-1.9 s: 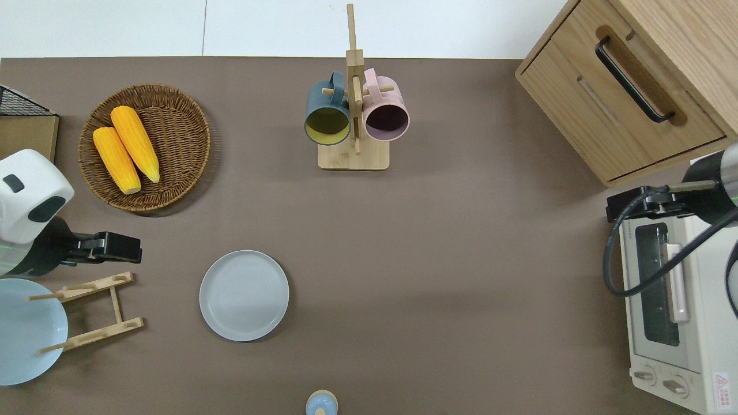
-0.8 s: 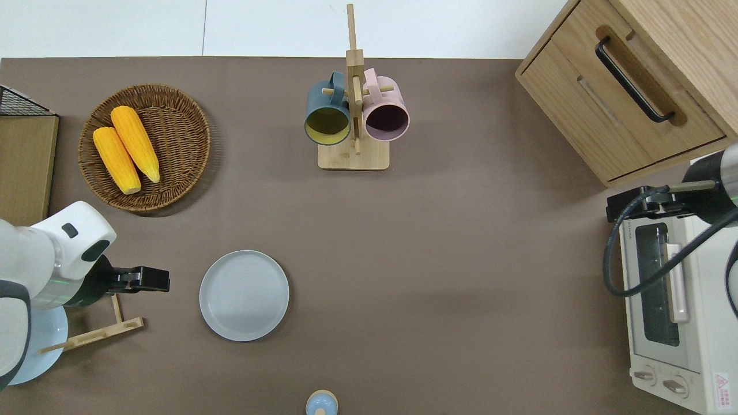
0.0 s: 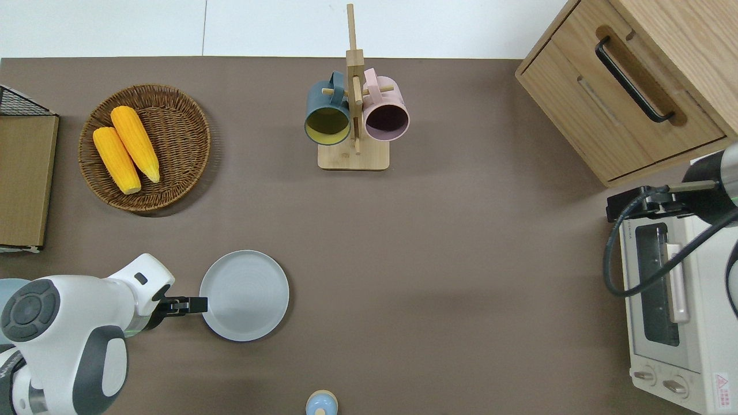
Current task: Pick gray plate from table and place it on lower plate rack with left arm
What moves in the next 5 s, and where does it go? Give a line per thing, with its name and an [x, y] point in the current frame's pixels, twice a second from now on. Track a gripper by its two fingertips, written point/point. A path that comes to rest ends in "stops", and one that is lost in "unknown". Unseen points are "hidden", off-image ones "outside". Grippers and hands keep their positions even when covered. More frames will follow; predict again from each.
gray plate: [244, 295] [244, 295] [244, 295] [244, 295] [244, 295] [244, 297] [235, 300] [201, 302] [142, 309] [75, 329] [38, 341]
robot's left gripper: [202, 306]/[160, 310] [218, 303]/[177, 305] [223, 302]/[186, 304] [213, 302]/[203, 303] [208, 301]/[207, 301] [207, 301]/[206, 301] [196, 306]/[195, 306] [153, 310]/[152, 310] [78, 317]/[76, 317] outside outside

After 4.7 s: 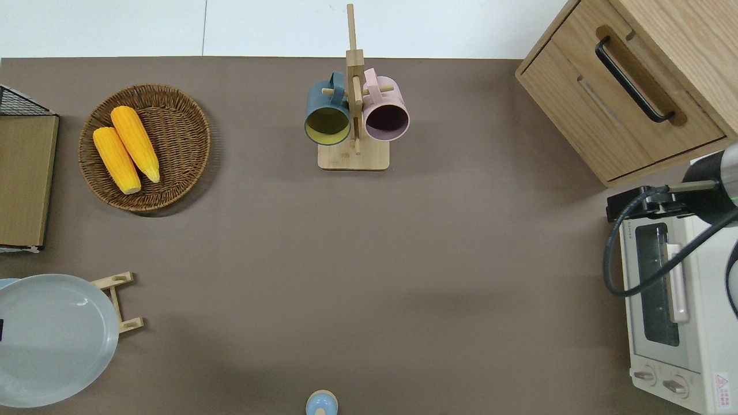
gray plate: [43, 340] [35, 341] [40, 337] [57, 329] hidden hidden hidden hidden hidden [82, 310] [82, 310]
robot's left gripper: outside outside outside [13, 338]/[12, 338] [22, 331]/[20, 332] [29, 327]/[28, 328] [37, 326]/[36, 327] [52, 320]/[15, 330] [69, 304]/[5, 323] [103, 269]/[38, 294] [156, 249]/[95, 268]

